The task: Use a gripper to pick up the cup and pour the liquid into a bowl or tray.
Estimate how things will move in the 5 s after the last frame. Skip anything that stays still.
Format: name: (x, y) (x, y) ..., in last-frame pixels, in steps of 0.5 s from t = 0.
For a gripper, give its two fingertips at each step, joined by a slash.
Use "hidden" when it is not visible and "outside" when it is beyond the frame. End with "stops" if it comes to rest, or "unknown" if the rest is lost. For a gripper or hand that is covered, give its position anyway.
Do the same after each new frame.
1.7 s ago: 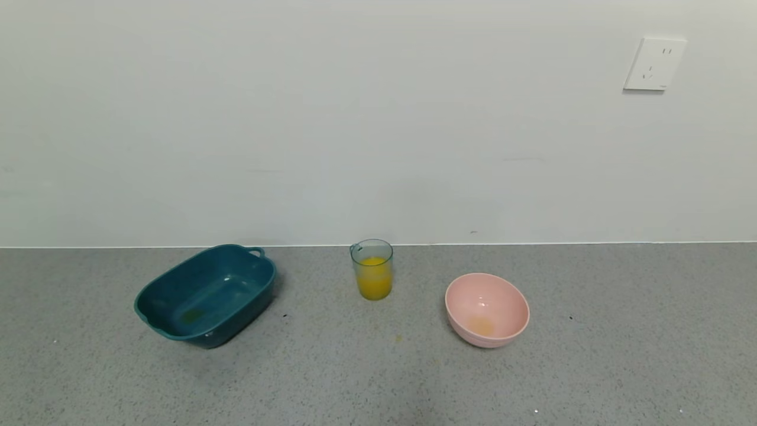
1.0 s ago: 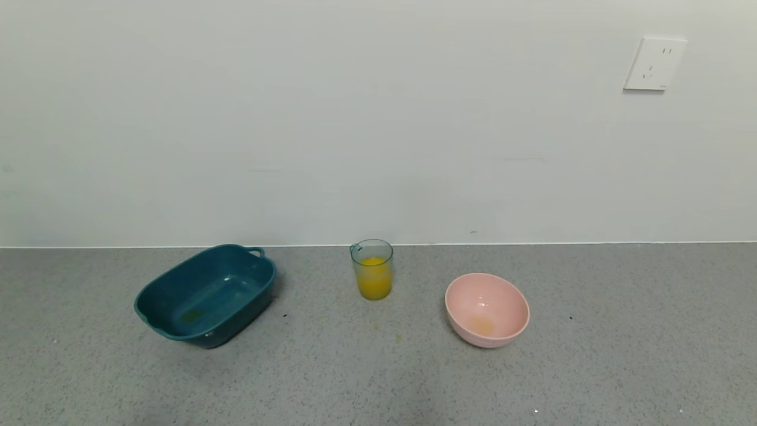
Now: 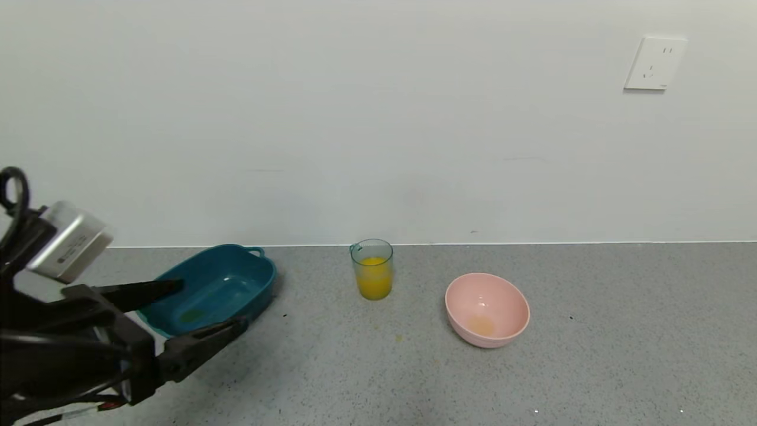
robot's left gripper: (184, 280)/(248, 311) (265, 272)/(321, 298) (307, 276)/(361, 292) (331, 295)/(381, 308) (342, 298)/(390, 304) (348, 289)/(395, 291) (350, 286)/(395, 286) (350, 280)/(394, 280) (351, 273)/(394, 272) stops

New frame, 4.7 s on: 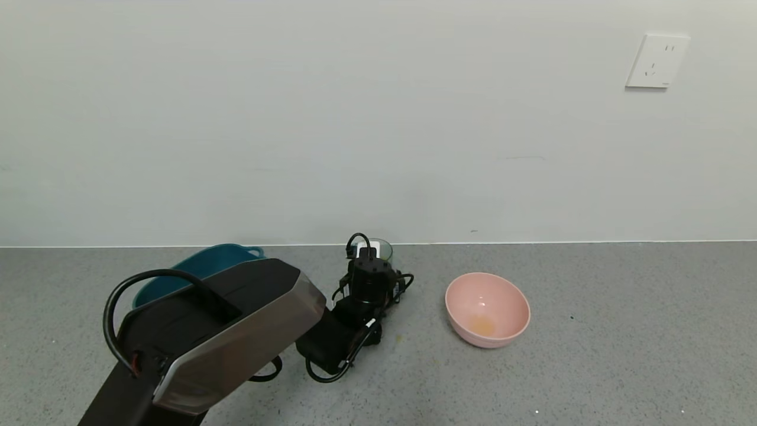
translucent blue cup: (373, 270) (372, 269) (372, 269) (371, 269) (371, 269) (370, 264) (358, 254) (337, 241) (316, 228) (277, 224) (221, 225)
robot's left gripper: (352, 272)/(394, 271) (351, 271)/(393, 270) (351, 271)/(393, 269) (356, 271)/(388, 270) (356, 271)/(387, 270) (353, 267)/(386, 266) (349, 256)/(384, 256) (336, 242)/(373, 242) (297, 234)/(337, 233) (254, 233)/(295, 230) (200, 237)/(243, 232)

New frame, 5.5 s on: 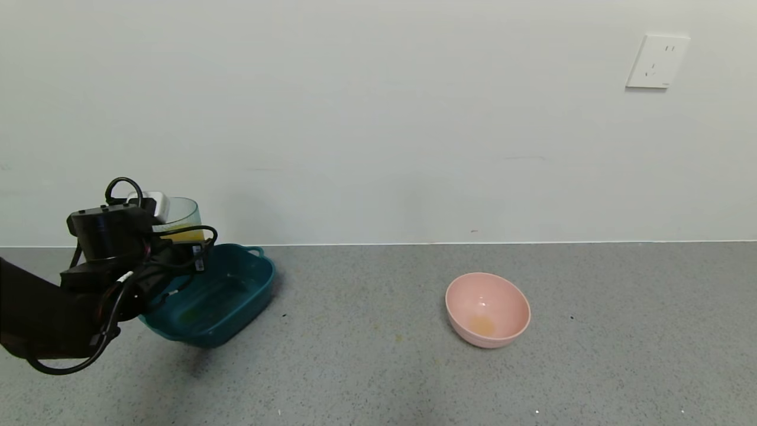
translucent blue cup: (181, 231) (171, 236) (171, 240) (172, 243) (174, 245) (175, 246) (177, 248) stops
robot's left gripper: (156, 244)/(202, 241) (143, 249)/(191, 249) (144, 251)/(191, 255) (143, 252)/(189, 262) (146, 249)/(189, 263) (143, 250)/(184, 269) (141, 250)/(181, 271) (142, 251)/(178, 275) (136, 250)/(169, 279) (134, 247)/(163, 278) (127, 247)/(154, 279)

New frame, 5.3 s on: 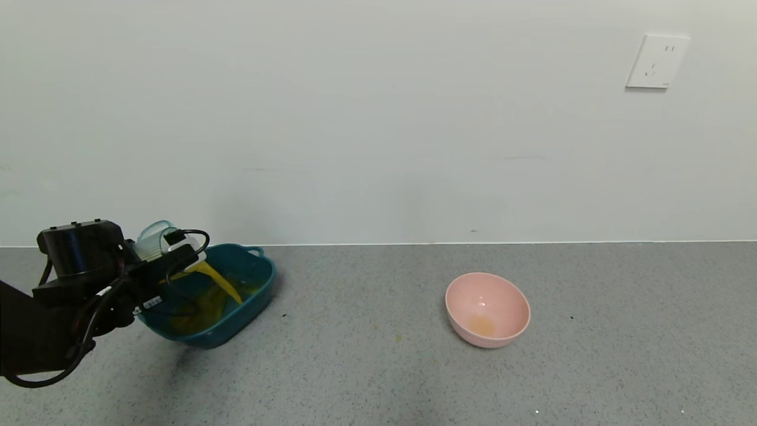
translucent blue cup: (174, 252) (167, 243) (164, 239) (163, 243) (164, 242) (165, 242) (166, 245) (165, 246) (158, 240) (154, 241) (154, 232)
robot's left gripper: (128, 245)/(153, 278) (122, 230)/(144, 266) (122, 225)/(140, 262) (122, 227)/(136, 265) (124, 226)/(136, 264) (125, 225)/(134, 263) (127, 227)/(136, 266) (125, 229)/(134, 268) (113, 223)/(132, 260) (112, 238)/(147, 268) (111, 231)/(156, 254)

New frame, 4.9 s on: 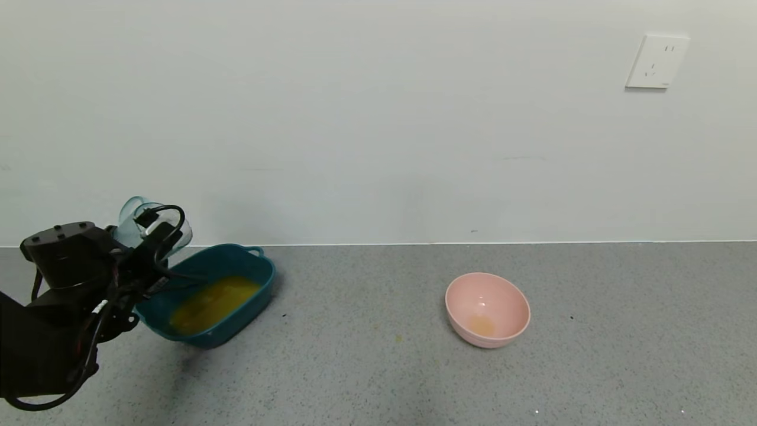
translucent blue cup: (153, 232) (160, 230) (170, 228) (196, 227) (258, 243) (307, 249) (333, 256) (349, 264) (364, 272) (364, 275) (365, 279)
robot's left gripper: (113, 232)/(157, 256) (108, 224)/(158, 242) (145, 236)/(193, 248) (184, 236)/(228, 244) (246, 250)/(285, 258) (296, 257)/(333, 265) (332, 260)/(367, 264) (343, 267)/(378, 269) (349, 275)/(383, 277) (350, 280)/(384, 281) (351, 283)/(384, 283)

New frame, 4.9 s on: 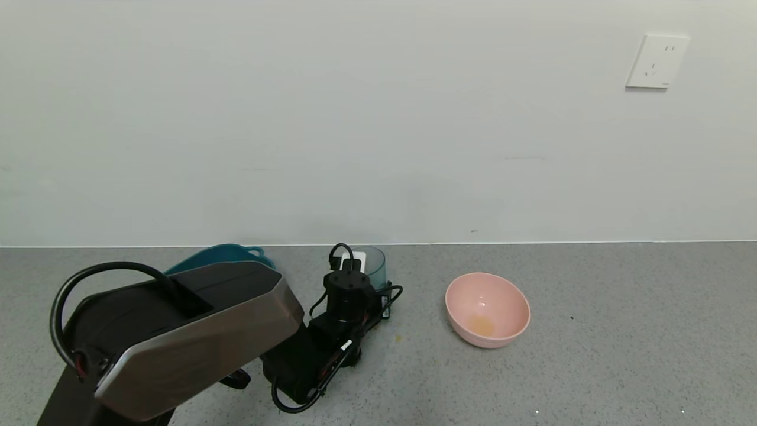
robot's left gripper: (351, 282)/(384, 283) (352, 285)/(385, 286) (349, 286)/(387, 287) (346, 289)/(388, 290) (338, 290)/(385, 295) (313, 288)/(368, 297) (223, 293)/(297, 309) (32, 325)/(122, 336) outside outside outside

